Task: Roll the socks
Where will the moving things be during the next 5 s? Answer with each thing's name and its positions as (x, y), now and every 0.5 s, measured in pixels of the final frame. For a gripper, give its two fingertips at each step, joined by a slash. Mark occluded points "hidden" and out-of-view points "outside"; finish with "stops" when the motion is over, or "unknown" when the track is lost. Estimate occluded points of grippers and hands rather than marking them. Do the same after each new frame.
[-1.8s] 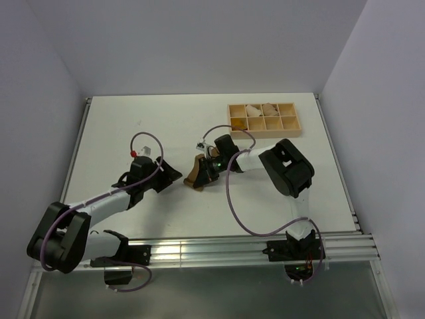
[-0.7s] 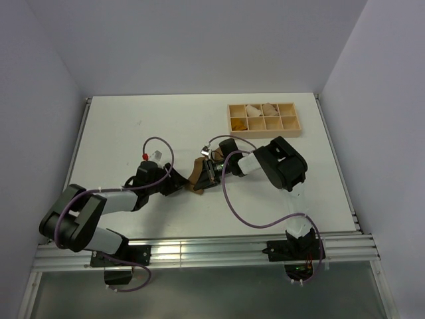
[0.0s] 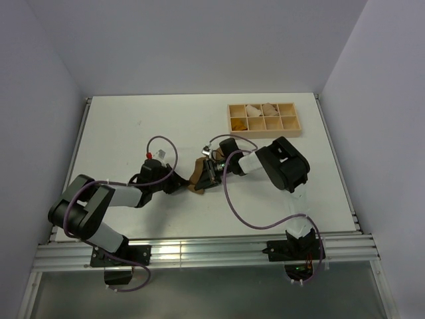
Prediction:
brown sock: (206, 167) (208, 167) (209, 167) (210, 166) (210, 166) (211, 167) (212, 166) (213, 166) (215, 167) stops
robot's left gripper: (188, 183)/(188, 183) (188, 182)/(188, 182) (186, 182)/(186, 182) (186, 183)/(186, 182) (186, 183)/(186, 183) (185, 182)/(185, 182) (176, 186)/(185, 180) (170, 185)/(180, 176) (180, 183)/(189, 177) (188, 186)/(196, 180) (193, 184)/(199, 179)
robot's right gripper: (196, 189)/(196, 189) (199, 177)/(207, 172) (196, 194)/(201, 183) (190, 193)/(194, 182) (191, 196)/(194, 186) (192, 192)/(192, 192) (193, 191)/(193, 191) (197, 189)/(197, 189) (204, 189)/(204, 189) stops

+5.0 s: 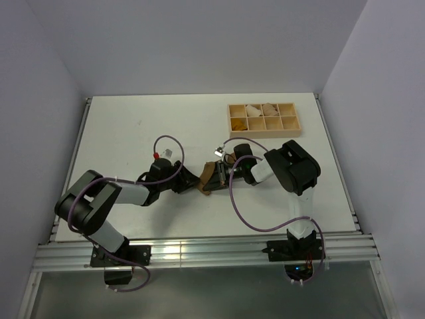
brown sock: (217, 168) (217, 168) (215, 169) (212, 170) (211, 170) (209, 170) (208, 171) (208, 171) (211, 169) (216, 167) (218, 168)
robot's left gripper: (193, 184)/(199, 179) (196, 183)/(200, 180) (199, 181)/(199, 181) (185, 181)/(185, 181) (181, 182)/(181, 182) (180, 182)/(180, 182) (181, 182)/(181, 182) (181, 182)/(181, 182) (173, 186)/(182, 178) (174, 186)/(183, 177) (184, 185)/(192, 177)
robot's right gripper: (204, 190)/(204, 190) (204, 190)/(204, 190) (205, 187)/(208, 187) (199, 184)/(207, 178) (192, 196)/(199, 183) (184, 196)/(191, 183) (184, 197)/(189, 186) (187, 191)/(187, 191) (191, 188)/(191, 188) (201, 183)/(201, 183) (207, 183)/(207, 183)

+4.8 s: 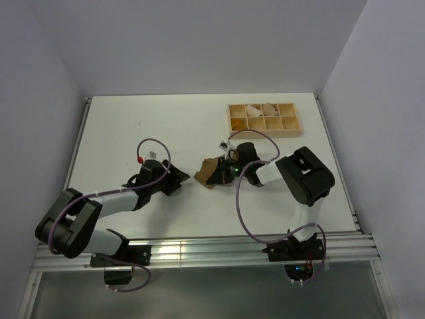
brown sock: (218, 167) (219, 168) (219, 168) (219, 169) (204, 167) (197, 166) stops
robot's left gripper: (181, 184)/(189, 176) (189, 184)/(197, 176) (194, 179)/(201, 172) (197, 177)/(197, 177) (181, 178)/(181, 178) (173, 180)/(173, 180) (172, 180)/(172, 180) (172, 180)/(172, 180) (174, 180)/(174, 180) (174, 180)/(174, 179) (166, 185)/(174, 175)
robot's right gripper: (207, 182)/(207, 182) (206, 185)/(206, 185) (206, 185)/(206, 185) (206, 185)/(206, 185) (207, 176)/(211, 175) (184, 187)/(194, 174) (182, 192)/(188, 179) (178, 190)/(184, 177) (178, 193)/(184, 182) (182, 185)/(182, 185) (186, 181)/(186, 180)

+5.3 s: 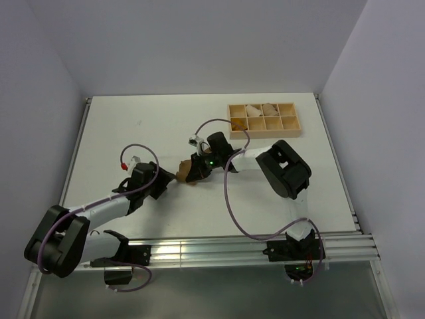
robot's left gripper: (166, 186)/(174, 175) (168, 185)/(176, 176) (174, 182)/(178, 177) (176, 180)/(178, 178) (175, 181)/(177, 179) (174, 182)/(177, 180) (175, 182)/(177, 180) (175, 182)/(177, 180) (166, 187)/(175, 178) (168, 184)/(176, 174) (174, 183)/(181, 175)
robot's right gripper: (187, 181)/(188, 181) (185, 185)/(185, 185) (184, 185)/(184, 185) (185, 182)/(190, 182) (182, 184)/(192, 173) (184, 192)/(191, 178) (182, 195)/(188, 183) (183, 189)/(184, 185) (184, 186)/(186, 184) stops

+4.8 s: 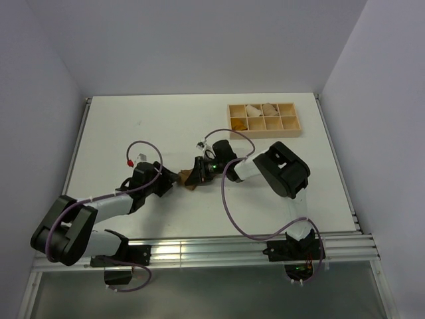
brown sock: (199, 174) (200, 175) (201, 177) (201, 177) (202, 177) (201, 177) (200, 177) (201, 179) (203, 182) (205, 184) (207, 186)
robot's left gripper: (171, 184)/(179, 176) (177, 182)/(183, 175) (182, 180)/(184, 178) (180, 182)/(183, 179) (180, 183)/(182, 180) (178, 182)/(181, 180) (177, 183)/(180, 180) (171, 183)/(179, 173) (173, 182)/(180, 173) (180, 187)/(188, 178) (187, 185)/(193, 177)
robot's right gripper: (186, 184)/(187, 184) (186, 185)/(187, 185) (190, 184)/(193, 183) (188, 185)/(198, 176) (185, 196)/(193, 183) (184, 192)/(190, 182) (187, 191)/(189, 187) (188, 191)/(191, 188) (193, 188)/(196, 187) stops

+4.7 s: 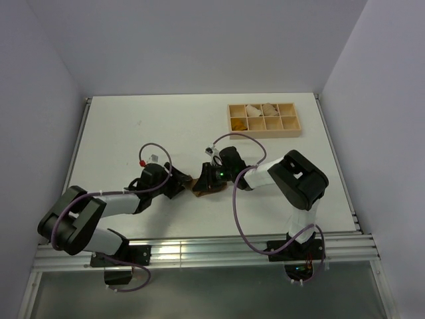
brown sock: (207, 185) (208, 186) (209, 187) (209, 184) (205, 177) (203, 178) (201, 177) (197, 176) stops
robot's left gripper: (183, 187)/(191, 178) (189, 183)/(191, 180) (189, 184)/(192, 181) (189, 184)/(192, 181) (183, 180)/(186, 178) (180, 178)/(184, 176) (179, 177)/(184, 175) (178, 174)/(183, 173) stops
robot's right gripper: (193, 189)/(196, 189) (193, 190)/(196, 190) (205, 183)/(210, 181) (212, 186)/(217, 186) (209, 178)/(213, 177) (198, 174)/(207, 172) (202, 182)/(209, 181) (200, 177)/(205, 178) (198, 176)/(204, 176) (204, 180)/(214, 179) (185, 192)/(196, 183)

